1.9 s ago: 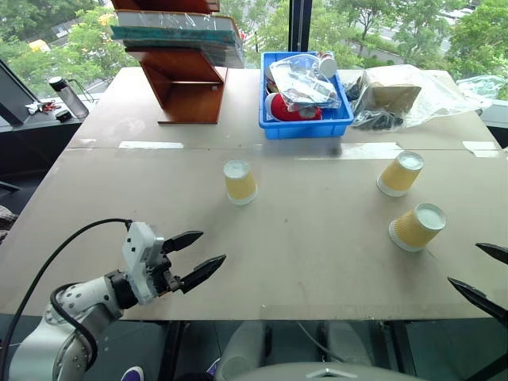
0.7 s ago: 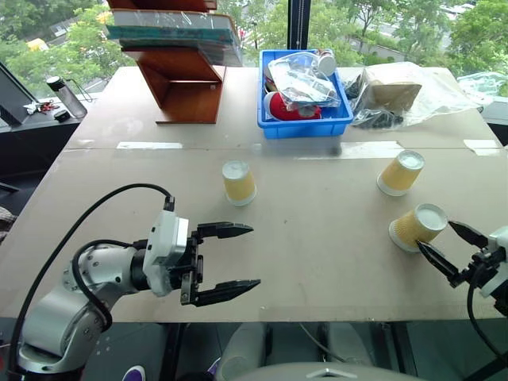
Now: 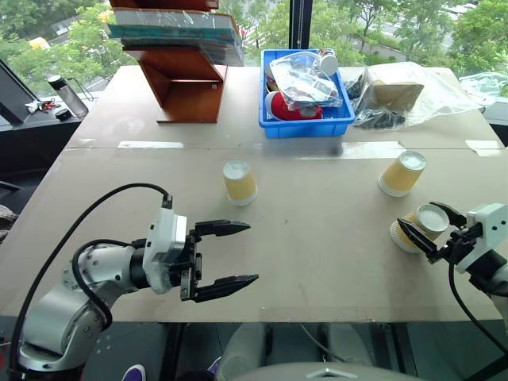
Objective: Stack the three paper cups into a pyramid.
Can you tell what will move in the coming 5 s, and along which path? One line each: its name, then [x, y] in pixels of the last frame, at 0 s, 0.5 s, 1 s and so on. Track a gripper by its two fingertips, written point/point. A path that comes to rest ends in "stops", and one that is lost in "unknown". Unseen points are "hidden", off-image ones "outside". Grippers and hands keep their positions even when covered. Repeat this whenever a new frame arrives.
yellow paper cup: [418, 228] [405, 219] [342, 212] [312, 213] [309, 216] [306, 220] stops
left gripper: [251, 226]/[259, 276] [252, 225]/[260, 274] [244, 231]/[255, 277] [240, 235]/[253, 278] [240, 232]/[253, 275] [240, 229]/[254, 272] [239, 223]/[251, 266] [238, 222]/[250, 265] [236, 212]/[249, 256] [232, 205]/[247, 250] [230, 206]/[245, 251]
right gripper: [429, 202]/[397, 219] [410, 193]/[388, 209] [338, 186]/[323, 208] [307, 183]/[294, 209] [313, 175]/[298, 206] [319, 167]/[301, 204] [393, 140]/[361, 157] [412, 141]/[380, 152] [413, 146]/[381, 155] [412, 148]/[382, 156] [411, 148]/[386, 155]

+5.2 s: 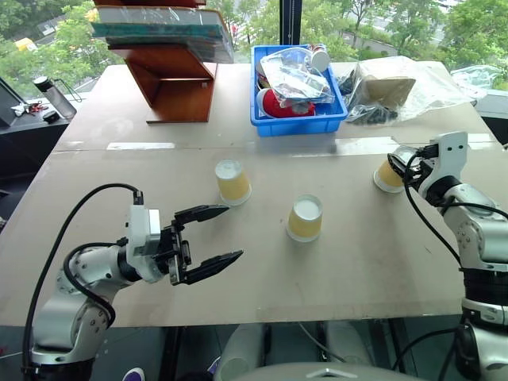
yellow paper cup: [396, 169] [368, 198] [352, 218] [345, 221] stops
yellow paper cup: [235, 183] [235, 183] [235, 183] [235, 183] [235, 183] [235, 183] [235, 183] [235, 183] [235, 183] [243, 176] [286, 149]
left gripper: [229, 207]/[244, 252] [229, 208]/[242, 251] [230, 206]/[244, 249] [236, 206]/[249, 249] [237, 205]/[251, 247] [228, 199]/[245, 236] [212, 185]/[234, 209] [207, 173]/[232, 187] [217, 165]/[244, 180] [233, 154]/[257, 169] [277, 124]/[301, 143]
right gripper: [411, 148]/[387, 154] [373, 169]/[355, 191] [354, 191]/[339, 214] [348, 194]/[332, 215] [345, 191]/[326, 215] [351, 180]/[329, 213] [362, 176]/[346, 219] [369, 190]/[360, 243] [383, 186]/[370, 239] [396, 183]/[380, 234] [405, 189]/[385, 236]

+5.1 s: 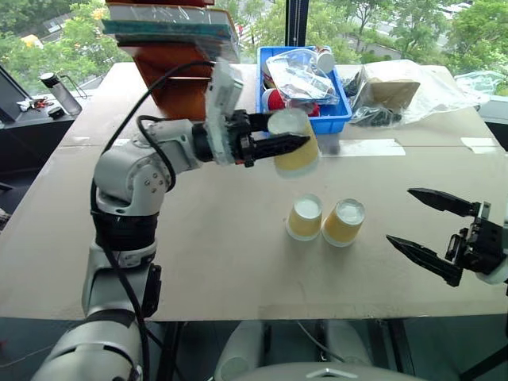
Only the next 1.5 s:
yellow paper cup: [294, 144] [331, 183] [334, 192] [333, 193]
left gripper: [286, 117]/[310, 138] [331, 156]/[351, 184] [340, 165]/[355, 199] [327, 154]/[336, 190]
right gripper: [407, 190]/[386, 236] [439, 203]/[412, 244] [451, 213]/[425, 254] [445, 211]/[420, 250]

